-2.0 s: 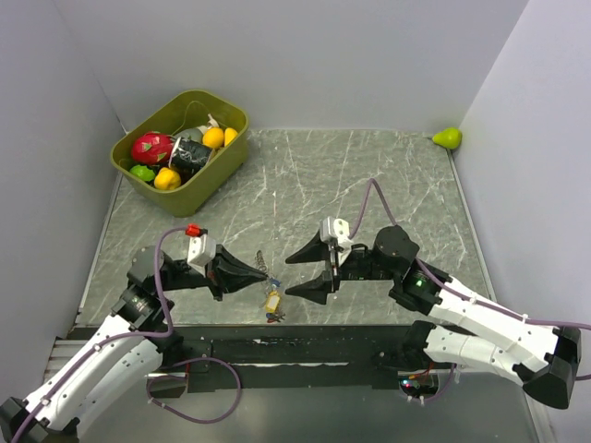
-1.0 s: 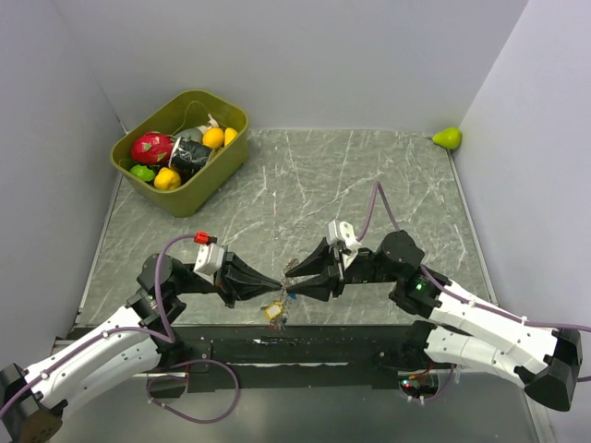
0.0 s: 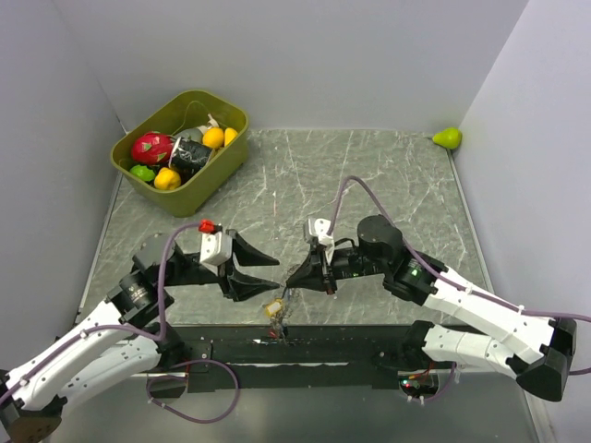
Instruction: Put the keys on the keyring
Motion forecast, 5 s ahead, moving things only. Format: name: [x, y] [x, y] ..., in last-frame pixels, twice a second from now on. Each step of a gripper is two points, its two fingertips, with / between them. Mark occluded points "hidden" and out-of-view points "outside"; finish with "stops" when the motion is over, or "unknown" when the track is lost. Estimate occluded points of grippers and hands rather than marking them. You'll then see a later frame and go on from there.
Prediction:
large metal keyring with tagged keys: [282, 305] [285, 299] [287, 298] [285, 299] [288, 285] stops
robot's left gripper: [279, 262]/[280, 282] [287, 272]/[287, 288] [290, 284]/[290, 289] [290, 284]/[290, 284] [286, 275]/[286, 275] [286, 266]/[286, 266] stops
robot's right gripper: [286, 283]/[286, 283] [291, 288]/[291, 288] [291, 288]/[291, 288] [290, 287]/[291, 279] [294, 285]/[296, 261] [299, 282]/[302, 264] [292, 284]/[294, 269] [290, 274]/[290, 274] [292, 275]/[292, 275] [289, 277]/[289, 277] [289, 281]/[289, 281]

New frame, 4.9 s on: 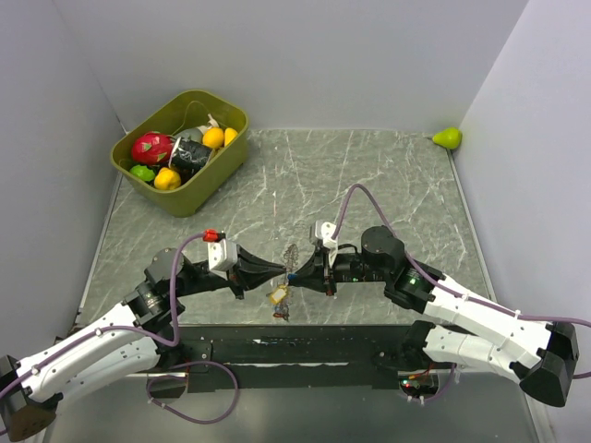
large metal keyring with tagged keys: [286, 281] [284, 281] [285, 278] [287, 279] [288, 280] [291, 285] [291, 287] [295, 290] stops
robot's left gripper: [285, 267]/[285, 267] [284, 266]/[284, 266] [284, 263]/[284, 263] [289, 262]/[289, 262] [291, 266]/[291, 266] [293, 274]/[293, 274] [293, 276]/[293, 276] [291, 263]/[292, 274] [293, 266]/[293, 285] [296, 276]/[296, 288] [298, 282]/[298, 282]
robot's right gripper: [289, 280]/[289, 280] [291, 282]/[292, 276] [299, 290]/[308, 255] [304, 289]/[314, 253] [305, 280]/[317, 250] [295, 282]/[299, 264] [294, 276]/[294, 276] [296, 278]/[296, 278] stops

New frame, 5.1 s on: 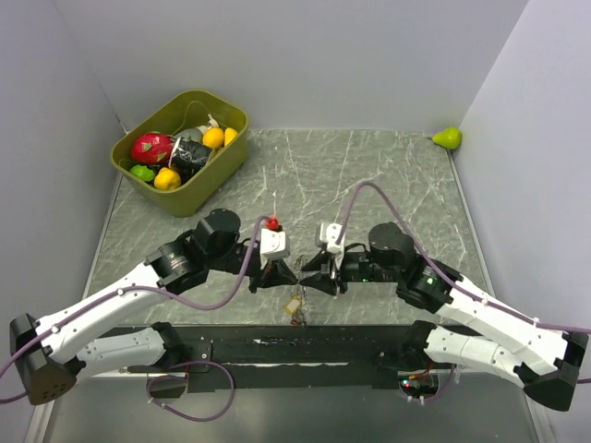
large metal keyring with tagged keys: [298, 290] [295, 290] [293, 283] [295, 282] [294, 285] [290, 282] [289, 281] [294, 271] [309, 244] [323, 220] [320, 235]
robot's left gripper: [297, 281]/[297, 281] [294, 281]/[294, 281] [295, 274]/[295, 274] [294, 274]/[294, 274] [291, 273]/[291, 273] [289, 273]/[289, 273] [286, 268]/[286, 268] [288, 265]/[288, 265] [307, 255]/[307, 255] [324, 206]/[324, 206] [310, 240]/[310, 240]
robot's right gripper: [299, 282]/[301, 270] [305, 277]/[311, 256] [301, 284]/[305, 264] [299, 275]/[299, 275] [296, 278]/[296, 278] [297, 280]/[298, 276] [308, 294]/[316, 257] [308, 291]/[318, 254] [308, 288]/[319, 252] [315, 286]/[328, 250] [315, 288]/[328, 253]

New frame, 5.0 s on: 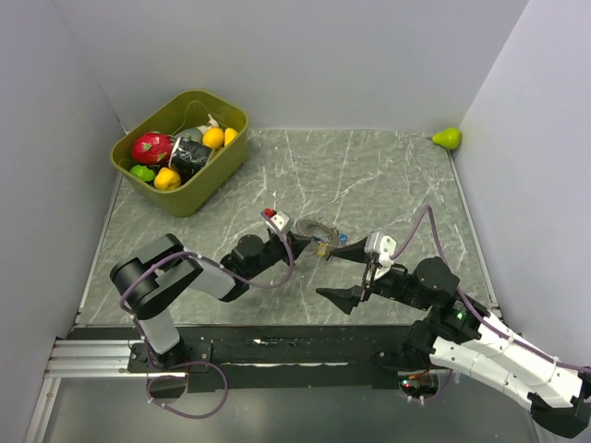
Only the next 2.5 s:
large metal keyring with tagged keys: [320, 234] [309, 240] [309, 250] stops
robot's left gripper: [310, 239]/[310, 239] [301, 248]/[301, 248] [277, 234]/[299, 252] [262, 233]/[285, 251] [268, 243]/[291, 254] [248, 248]/[274, 255]
robot's right gripper: [315, 288]/[328, 253] [310, 289]/[323, 256] [309, 289]/[321, 256] [304, 287]/[317, 256] [305, 278]/[321, 251] [315, 259]/[341, 243]

